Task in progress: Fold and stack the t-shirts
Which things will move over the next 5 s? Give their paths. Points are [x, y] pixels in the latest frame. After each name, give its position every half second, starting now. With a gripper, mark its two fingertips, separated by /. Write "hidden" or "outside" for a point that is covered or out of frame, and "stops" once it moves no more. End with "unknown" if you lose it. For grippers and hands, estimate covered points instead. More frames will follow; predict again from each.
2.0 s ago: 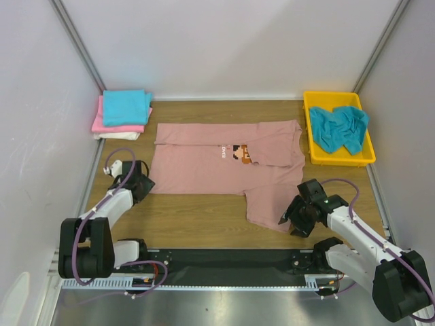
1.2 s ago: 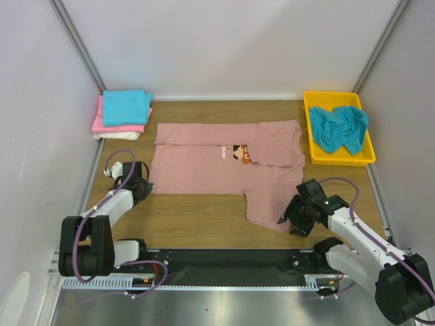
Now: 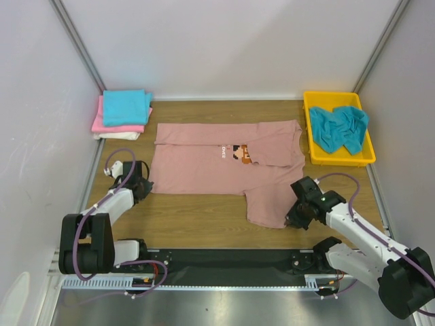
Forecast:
dusty pink t-shirt: [232, 166] [231, 163] [228, 158] [227, 154] [227, 150] [227, 146] [227, 144] stops
robot's left gripper: [147, 189]/[147, 189] [147, 190]/[147, 190] [145, 182]/[145, 182] [150, 172]/[150, 172] [150, 156]/[150, 156] [150, 148]/[150, 148] [150, 141]/[150, 141] [152, 139]/[152, 139] [150, 137]/[154, 131] [152, 118]/[164, 106] [179, 113]/[196, 107]
robot's right gripper: [287, 224]/[287, 224] [293, 199]/[293, 199] [291, 166]/[291, 166] [291, 139]/[291, 139] [290, 128]/[290, 128] [288, 124]/[288, 124] [290, 117]/[290, 117] [286, 121]/[286, 121] [284, 114]/[292, 120] [279, 104]/[290, 112] [263, 115]/[274, 126]

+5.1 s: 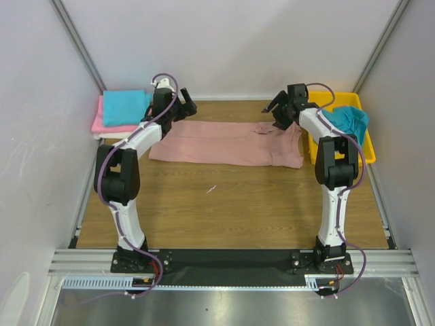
robot's left gripper: [178, 113]/[196, 107] [181, 116]/[199, 110] [167, 153]/[185, 145] [147, 166]/[162, 155] [151, 160]/[156, 157] [151, 158]/[151, 158] [143, 158]/[143, 158] [143, 157]/[143, 157] [143, 156]/[143, 156] [143, 154]/[143, 154] [142, 156]/[148, 152]
robot's right gripper: [263, 112]/[273, 124] [261, 120]/[273, 131] [282, 148]/[297, 154] [287, 163]/[301, 167] [298, 166]/[309, 171] [299, 166]/[308, 169] [290, 166]/[297, 167] [287, 170]/[292, 170] [292, 167]/[292, 167] [298, 167]/[298, 167] [288, 150]/[297, 151]

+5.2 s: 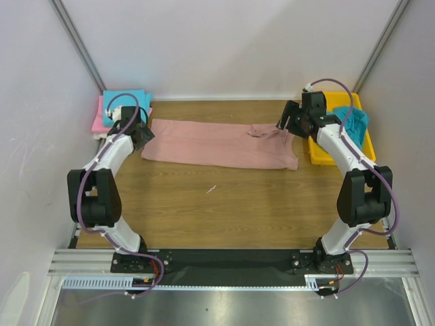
dusty pink t-shirt: [221, 145] [221, 145] [221, 145] [221, 145] [221, 145] [221, 145] [219, 153] [219, 166] [223, 173] stops
robot's left gripper: [133, 149]/[147, 138] [152, 126]/[170, 118] [152, 128]/[170, 121] [155, 132]/[173, 125] [161, 125]/[179, 121] [172, 140]/[189, 136] [168, 157]/[186, 151] [191, 203]/[211, 198] [219, 214]/[241, 213] [224, 216]/[246, 216] [198, 156]/[219, 150]
robot's right gripper: [277, 126]/[292, 132] [260, 127]/[271, 141] [260, 113]/[269, 127] [267, 109]/[278, 122] [265, 139]/[280, 150] [261, 136]/[274, 148] [260, 129]/[272, 141] [247, 119]/[260, 128] [225, 114]/[239, 121] [214, 115]/[227, 121] [235, 74]/[252, 81]

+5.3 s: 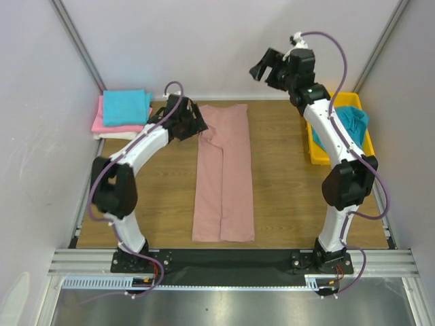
robot's left gripper: [192, 135]/[207, 128] [195, 130]/[206, 124] [200, 132]/[207, 127] [203, 134]/[207, 131] [200, 138]/[200, 138] [197, 141]/[198, 140] [181, 130]/[195, 125] [181, 189]/[198, 184] [184, 225]/[199, 219] [186, 238]/[199, 233] [189, 239]/[198, 235]
robot's right gripper: [251, 72]/[268, 79] [242, 115]/[257, 121] [240, 119]/[254, 125] [240, 118]/[253, 124] [240, 119]/[253, 125] [236, 122]/[250, 128] [232, 146]/[247, 150] [243, 186]/[261, 190] [248, 227]/[264, 231] [250, 240]/[262, 244] [247, 238]/[256, 242]

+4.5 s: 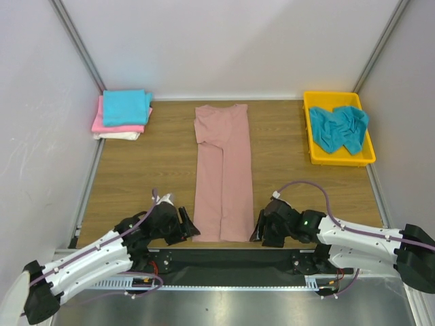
dusty pink t-shirt: [224, 173] [224, 173] [224, 173] [224, 173] [224, 170] [224, 156] [223, 151] stops
robot's left gripper: [186, 238]/[199, 233] [189, 239]/[198, 235] [191, 238]/[195, 236] [192, 237]/[192, 237] [194, 224]/[194, 224] [193, 193]/[193, 193] [195, 168]/[195, 168] [200, 155]/[200, 155] [200, 156]/[200, 156] [193, 142]/[207, 136] [199, 145]/[212, 139]
robot's right gripper: [250, 240]/[262, 244] [247, 238]/[256, 242] [249, 239]/[253, 240] [252, 240]/[252, 240] [251, 222]/[251, 222] [252, 191]/[252, 191] [246, 163]/[246, 163] [247, 152]/[247, 152] [247, 151]/[247, 151] [246, 134]/[255, 139] [231, 141]/[240, 145]

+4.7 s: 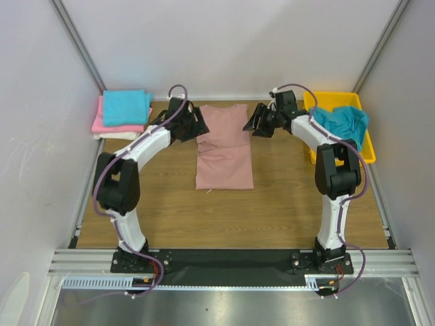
robot's left gripper: [194, 137]/[208, 131] [208, 156]/[220, 150] [210, 149]/[220, 142] [208, 141]/[219, 134] [183, 134]/[197, 127] [178, 150]/[192, 142] [180, 151]/[194, 144] [183, 151]/[196, 144] [198, 165]/[213, 159] [198, 187]/[212, 181] [202, 187]/[209, 183]
robot's right gripper: [243, 130]/[252, 134] [232, 144]/[240, 149] [234, 137]/[241, 143] [233, 135]/[240, 141] [209, 147]/[216, 150] [216, 148]/[223, 151] [213, 142]/[220, 144] [214, 134]/[222, 136] [242, 128]/[258, 132] [256, 177]/[269, 182] [255, 180]/[263, 183]

